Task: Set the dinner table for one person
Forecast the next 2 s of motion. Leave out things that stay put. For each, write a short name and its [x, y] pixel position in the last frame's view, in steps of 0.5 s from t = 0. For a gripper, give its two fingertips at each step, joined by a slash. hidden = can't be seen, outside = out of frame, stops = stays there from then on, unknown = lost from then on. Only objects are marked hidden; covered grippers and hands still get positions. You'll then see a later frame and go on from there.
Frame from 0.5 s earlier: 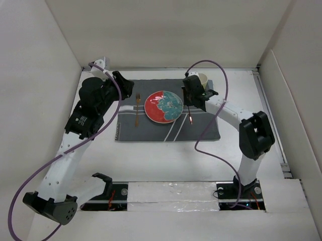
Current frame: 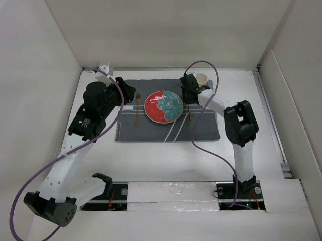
robot's left gripper: [128, 89]/[134, 88] [129, 90]/[136, 89] [128, 88]/[138, 88] [121, 70]/[134, 67] [76, 75]/[95, 64]
robot's right gripper: [188, 101]/[188, 101] [189, 103]/[189, 103] [183, 97]/[194, 96] [213, 61]/[231, 65] [254, 63]/[272, 73]

